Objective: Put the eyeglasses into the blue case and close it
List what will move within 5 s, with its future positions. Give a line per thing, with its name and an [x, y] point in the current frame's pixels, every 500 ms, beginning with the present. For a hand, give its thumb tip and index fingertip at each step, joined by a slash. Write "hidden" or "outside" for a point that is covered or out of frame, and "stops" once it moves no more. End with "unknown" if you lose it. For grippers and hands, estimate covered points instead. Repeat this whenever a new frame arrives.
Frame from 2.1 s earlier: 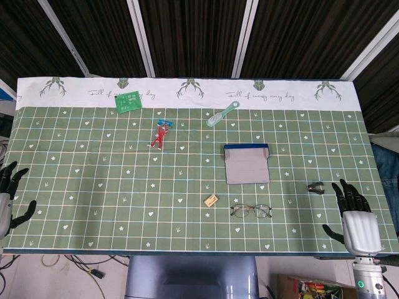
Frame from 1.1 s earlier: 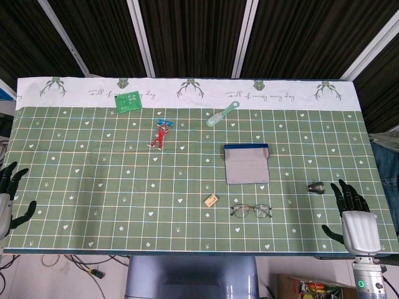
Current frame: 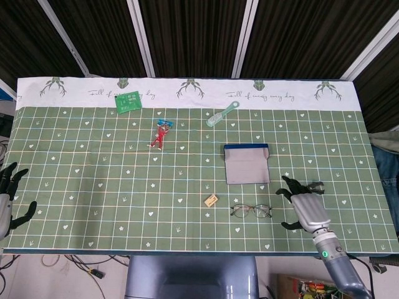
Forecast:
wire-rimmed eyeglasses: [251, 211] [251, 211] [251, 211] [251, 211] [251, 211] [251, 211] [251, 207] [250, 202] [246, 184] [246, 166] [249, 162]
right robot hand: [282, 224]/[277, 193] [261, 220]/[258, 200] [255, 213]/[253, 201] [253, 211]/[252, 203] [252, 210]/[251, 205] [251, 210]/[252, 206] [251, 207]/[251, 204] [250, 204]/[250, 201] [246, 186]/[246, 183] [246, 167]/[246, 164] [250, 163]/[251, 160]

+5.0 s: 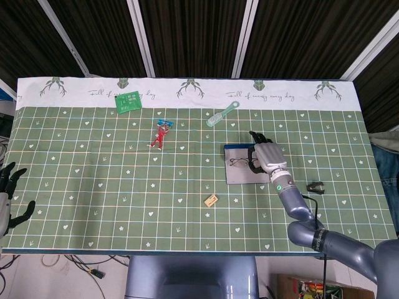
right robot hand: [250, 163]/[251, 160] [250, 160]/[251, 157] [247, 158]/[248, 155] [245, 157]/[245, 154] [245, 156]/[245, 153] [245, 161]/[243, 149] [248, 171]/[242, 147] [258, 180]/[250, 155] [257, 175]/[249, 155] [253, 174]/[246, 155] [252, 175]/[245, 156]

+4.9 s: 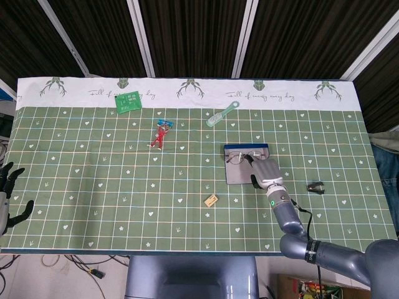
right robot hand: [252, 175]/[245, 156] [253, 173]/[244, 154] [251, 171]/[244, 151] [252, 168]/[245, 149] [252, 170]/[246, 149] [250, 182]/[245, 151] [252, 188]/[246, 159] [250, 188]/[245, 164] [247, 186]/[243, 165] [246, 185]/[243, 166] [246, 180]/[243, 165]

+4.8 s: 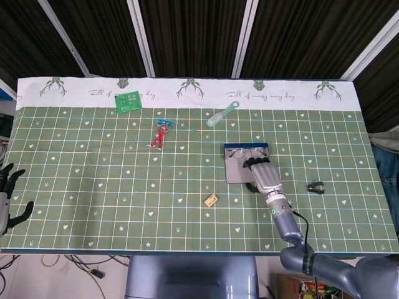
blue glasses case: [247, 163] [247, 157] [247, 150] [247, 149] [246, 150] [246, 152] [246, 151] [245, 151] [244, 153] [243, 155] [242, 155]
right robot hand: [246, 183]/[243, 166] [246, 176]/[243, 164] [249, 166]/[246, 155] [247, 163]/[246, 158] [245, 165]/[245, 161] [244, 168]/[243, 163] [243, 166]/[243, 163] [242, 166]/[243, 163] stops

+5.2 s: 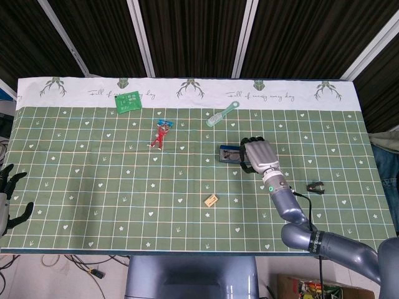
wire-rimmed eyeglasses: [242, 155] [243, 154] [245, 152] [248, 149] [250, 145] [251, 142] [254, 139] [256, 138] [256, 138] hidden hidden
blue glasses case: [241, 155] [243, 154] [245, 152] [248, 150] [250, 145] [251, 142] [254, 139] stops
right robot hand: [242, 163]/[243, 160] [245, 159]/[244, 154] [248, 157]/[246, 151] [250, 153]/[249, 147] [251, 150]/[250, 145] [252, 146]/[252, 141] [255, 140]/[255, 135] [257, 137]/[259, 130] [264, 137]/[257, 118] [258, 148]/[258, 120] [257, 150]/[258, 124]

